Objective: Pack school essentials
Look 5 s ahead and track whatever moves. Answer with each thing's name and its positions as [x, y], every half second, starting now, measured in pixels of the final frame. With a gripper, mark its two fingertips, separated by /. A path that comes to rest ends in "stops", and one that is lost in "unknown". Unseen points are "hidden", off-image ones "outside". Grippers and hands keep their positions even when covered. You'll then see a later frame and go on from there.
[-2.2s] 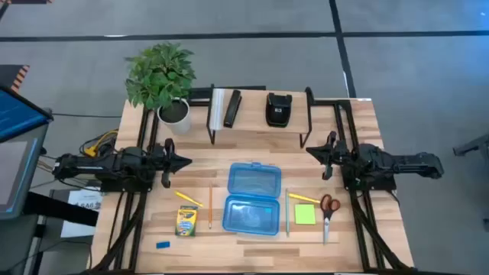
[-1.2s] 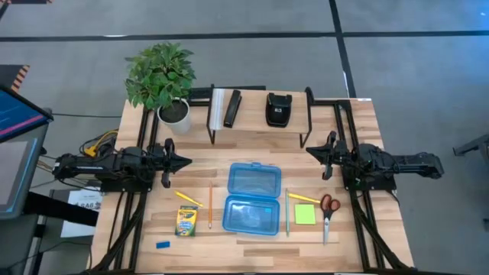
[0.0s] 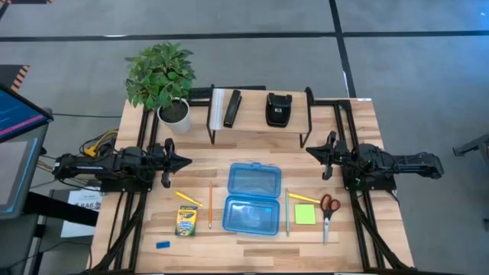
robot's right gripper: [306, 150]/[306, 148] [306, 150]/[306, 148] [306, 150]/[306, 148] [306, 150]/[306, 148] [306, 150]/[306, 148] [306, 150]/[306, 148] [306, 150]/[306, 148] [312, 144]/[312, 142] [298, 151]/[298, 149] [294, 163]/[294, 161] [294, 177]/[296, 169]

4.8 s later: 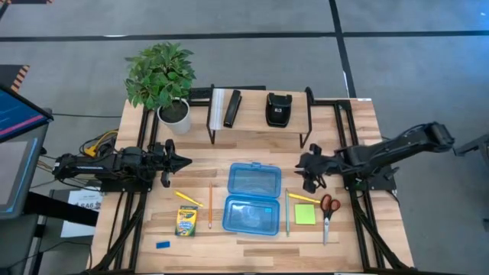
yellow pen: [304, 198] [304, 198] [303, 197] [299, 194] [295, 191] [291, 189] hidden hidden [267, 171] hidden [256, 181]
robot's right gripper: [294, 172]/[295, 166] [300, 186]/[302, 178] [297, 198]/[297, 190] [299, 202]/[300, 194] [300, 193]/[300, 192] [276, 190]/[276, 188] [264, 190]/[264, 187] [266, 174]/[267, 167] [268, 173]/[269, 166] [270, 172]/[270, 168] [268, 173]/[268, 171]

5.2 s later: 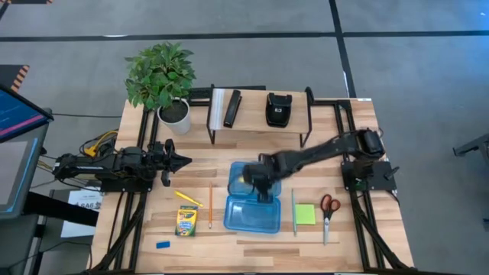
yellow pen: [256, 181] [254, 202] [257, 205] [257, 203] stops
robot's left gripper: [192, 160]/[192, 160] [192, 161]/[192, 161] [192, 160]/[192, 160] [192, 161]/[192, 161] [191, 168]/[191, 168] [188, 167]/[188, 167] [191, 171]/[191, 174] [195, 184]/[193, 191] [189, 195]/[186, 202] [186, 196]/[184, 201] [192, 192]/[192, 192]
robot's right gripper: [259, 186]/[259, 184] [258, 206]/[258, 204] [258, 209]/[259, 202] [240, 206]/[241, 197] [231, 200]/[232, 192] stops

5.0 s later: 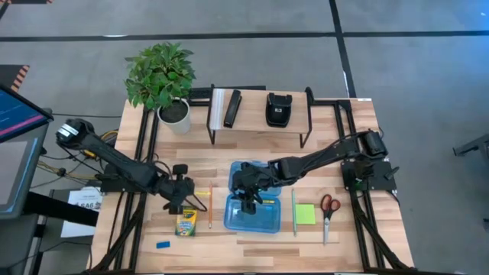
yellow pen: [193, 192] [223, 197] [237, 201] [246, 203] [254, 205] stops
teal pencil: [294, 212] [294, 212] [294, 212] [294, 212] [294, 212] [294, 212] [294, 212] [293, 209] [290, 204] [280, 203] [263, 206]
green sticky note pad: [305, 214] [305, 214] [305, 214] [305, 214] [305, 214] [305, 214] [305, 214] [308, 212] [313, 208] stops
robot's left gripper: [192, 192]/[192, 192] [220, 196]/[220, 196] [246, 207]/[246, 208] [249, 203]/[247, 210] [244, 194]/[243, 199] [220, 185]/[219, 190] [217, 184]/[216, 188] [217, 183]/[216, 188] [217, 183]/[216, 188] [217, 183]/[216, 188] [209, 182]/[208, 187]
robot's right gripper: [232, 198]/[232, 190] [250, 178]/[251, 169] [263, 178]/[266, 169] [282, 179]/[286, 171] [294, 195]/[299, 189] [290, 196]/[295, 191] [291, 204]/[297, 199] [291, 202]/[293, 200] [284, 197]/[284, 196] [272, 196]/[272, 196] [248, 204]/[248, 204]

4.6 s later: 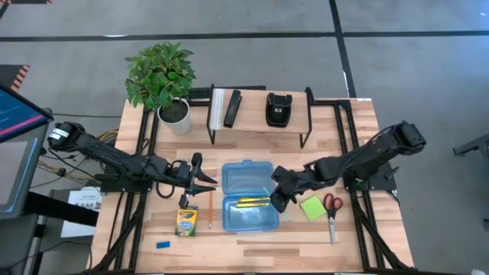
teal pencil: [276, 203] [259, 207] [247, 210] stops
robot's left gripper: [217, 183]/[216, 188] [205, 182]/[204, 187] [201, 183]/[200, 188] [201, 183]/[200, 188] [204, 182]/[203, 186] [200, 186]/[202, 189] [208, 194]/[210, 197] stops
robot's right gripper: [269, 197]/[269, 197] [244, 207]/[244, 207] [242, 215]/[242, 211] [255, 207]/[255, 195] [280, 202]/[283, 192] stops

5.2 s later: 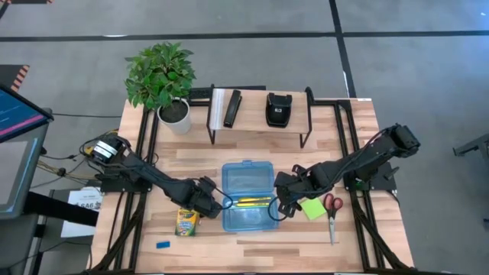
orange pencil: [209, 205] [210, 202] [218, 197] [236, 202] [249, 213] [251, 216] stops
yellow crayon box: [186, 221] [174, 218] stops
robot's left gripper: [207, 196]/[210, 199] [209, 191]/[209, 191] [210, 178]/[210, 178] [240, 202]/[240, 202] [254, 216]/[254, 216] [252, 212]/[252, 216] [252, 211]/[251, 218] [245, 210]/[243, 216] [228, 207]/[226, 213] [219, 208]/[218, 214] [217, 212]/[214, 218]
robot's right gripper: [280, 198]/[283, 190] [280, 198]/[283, 189] [280, 197]/[283, 189] [288, 192]/[292, 184] [291, 186]/[295, 178] [291, 185]/[296, 177] [286, 180]/[291, 172] [285, 181]/[289, 173] [276, 181]/[280, 173] [272, 185]/[275, 177] [263, 199]/[263, 190]

